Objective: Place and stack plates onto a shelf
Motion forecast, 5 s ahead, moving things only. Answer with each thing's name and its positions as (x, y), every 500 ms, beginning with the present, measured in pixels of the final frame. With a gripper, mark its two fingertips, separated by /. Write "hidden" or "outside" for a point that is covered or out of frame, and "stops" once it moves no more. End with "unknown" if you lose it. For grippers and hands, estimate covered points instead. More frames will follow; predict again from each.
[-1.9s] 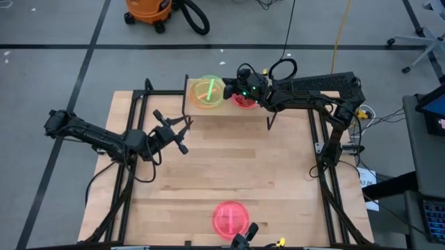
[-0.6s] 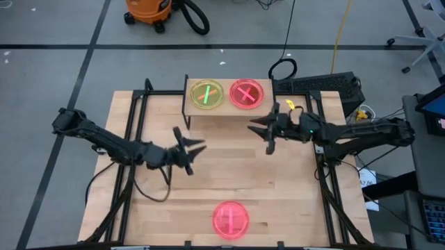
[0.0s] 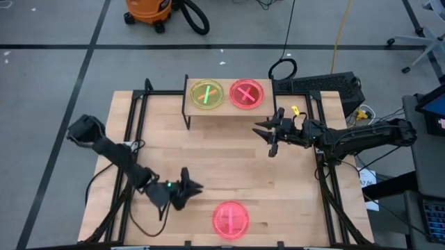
pink translucent plate: (230, 220) (230, 220) (230, 220) (230, 220) (231, 219) (231, 210) (223, 178) (215, 139) (210, 103) (209, 89) (209, 89)
robot's left gripper: (204, 187)/(203, 191) (212, 216)/(209, 218) (213, 222)/(210, 224) (214, 221)/(210, 222) (217, 218)/(213, 219) (216, 217)/(216, 217) (212, 197)/(212, 197) (205, 151)/(204, 151) (198, 112)/(198, 112) (203, 102)/(203, 102) (203, 101)/(202, 102)

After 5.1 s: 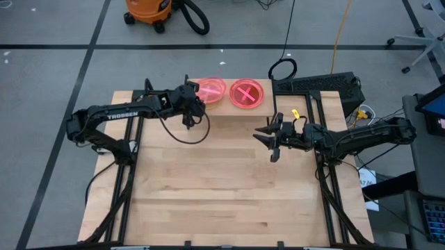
robot's left gripper: (203, 101)/(202, 102) (201, 102)/(200, 104) (200, 102)/(199, 104) (200, 101)/(199, 105) (199, 102)/(198, 106) (191, 105)/(191, 110) (170, 119)/(170, 124) (162, 132)/(163, 137) (170, 134)/(170, 139) (173, 140)/(173, 145) (173, 140)/(173, 145)
robot's right gripper: (254, 134)/(255, 129) (254, 134)/(255, 129) (254, 134)/(255, 129) (254, 134)/(255, 129) (254, 134)/(255, 129) (261, 134)/(262, 129) (281, 133)/(282, 128) (292, 132)/(293, 127) (285, 134)/(286, 130) (278, 140)/(279, 135) (277, 140)/(278, 136)

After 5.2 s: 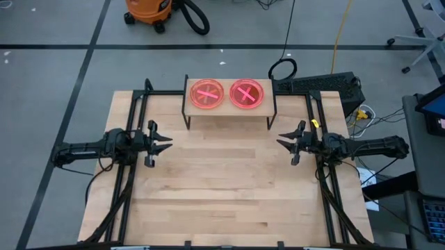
robot's right gripper: (277, 140)/(278, 135) (277, 140)/(278, 136) (283, 133)/(284, 129) (284, 128)/(286, 123) (285, 124)/(287, 120) stops

